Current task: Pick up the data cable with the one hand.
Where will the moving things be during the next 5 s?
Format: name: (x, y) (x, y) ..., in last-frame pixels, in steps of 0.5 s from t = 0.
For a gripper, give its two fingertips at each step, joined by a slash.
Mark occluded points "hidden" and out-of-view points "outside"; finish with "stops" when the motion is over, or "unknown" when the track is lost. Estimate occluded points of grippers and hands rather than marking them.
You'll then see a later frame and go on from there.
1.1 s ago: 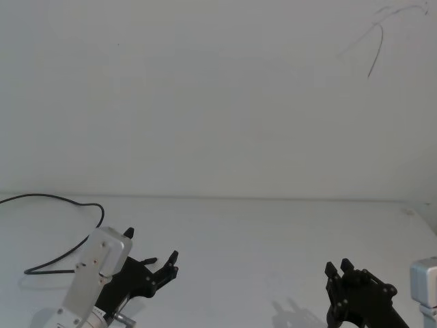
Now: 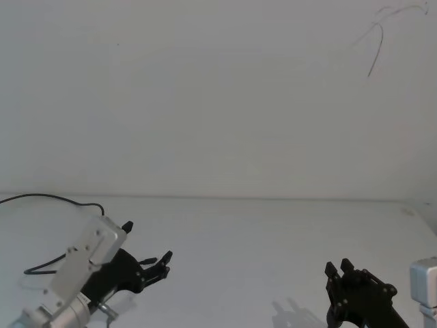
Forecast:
black data cable: (77, 238) (77, 238) (77, 238) (77, 238) (77, 237) (77, 237) (88, 238) (104, 246) (123, 262) (132, 275) (135, 279)
black electric screwdriver: (339, 305) (339, 305) (339, 305) (339, 305) (339, 305) (339, 305) (339, 305) (339, 305) (338, 302) (332, 284) (322, 277)
left gripper: (131, 222)/(171, 252) (112, 232)/(145, 265) (92, 241)/(118, 277) (88, 249)/(108, 286) (97, 258)/(109, 281) (100, 266)/(104, 272) (120, 264)/(123, 270) (142, 273)/(144, 279) (166, 296)/(167, 303) (176, 313)/(177, 320) (180, 320)/(181, 327)
right gripper: (329, 263)/(345, 260) (329, 263)/(345, 260) (329, 263)/(345, 260) (329, 263)/(345, 260) (329, 263)/(345, 260) (329, 263)/(345, 260) (329, 263)/(345, 260) (329, 263)/(345, 260) (329, 259)/(345, 256) (328, 240)/(344, 238) (322, 229)/(337, 229)

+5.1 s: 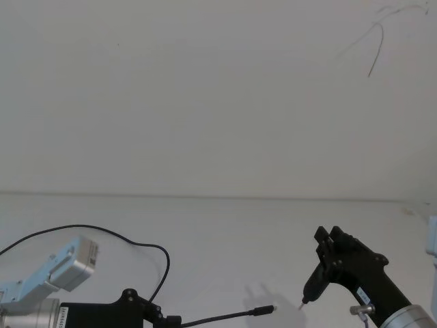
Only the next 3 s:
black electric screwdriver: (320, 277) (315, 279) (315, 274) (312, 273) (312, 273) stops

